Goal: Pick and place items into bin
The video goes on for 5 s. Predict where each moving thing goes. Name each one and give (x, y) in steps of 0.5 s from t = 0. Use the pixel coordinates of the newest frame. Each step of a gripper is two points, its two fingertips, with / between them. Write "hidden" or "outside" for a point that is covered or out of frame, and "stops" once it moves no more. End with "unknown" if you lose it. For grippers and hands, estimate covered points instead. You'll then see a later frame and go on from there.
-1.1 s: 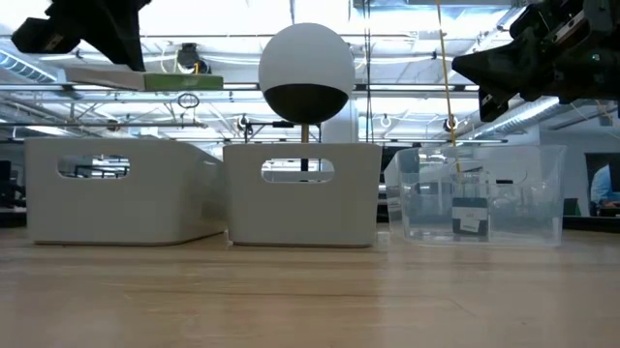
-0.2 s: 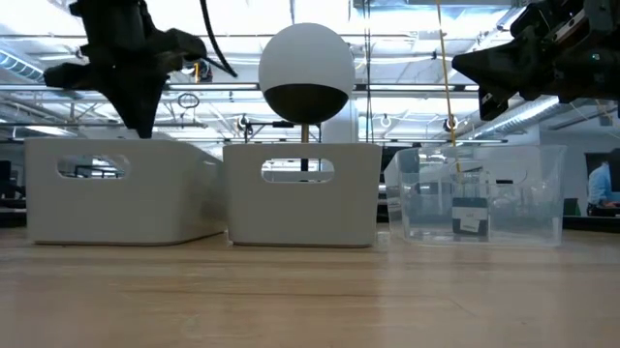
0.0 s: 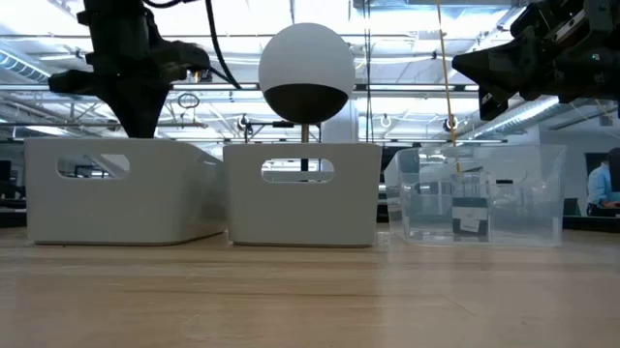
robot's left gripper: (144, 145)/(146, 145) (159, 172)/(159, 172) (154, 182)/(161, 181) (172, 127)/(187, 120) outside (174, 25)/(174, 24) outside outside (181, 23)/(181, 23) (162, 53)/(162, 53) (161, 63)/(161, 63)
robot's right gripper: (458, 67)/(458, 67) (457, 66)/(457, 66) (457, 66)/(457, 66) (458, 66)/(458, 66) (468, 61)/(468, 61) (476, 57)/(476, 57) (453, 25)/(453, 25) (469, 2)/(469, 2) (486, 52)/(486, 52) (491, 69)/(491, 69) (491, 82)/(491, 82)

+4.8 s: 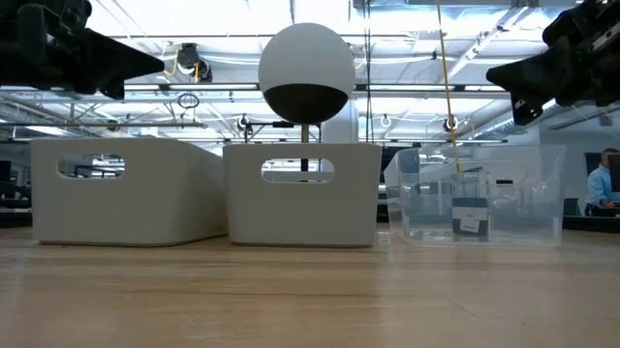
robot's left gripper: (161, 62)/(161, 62) (161, 75)/(161, 75) (163, 82)/(161, 80) stops

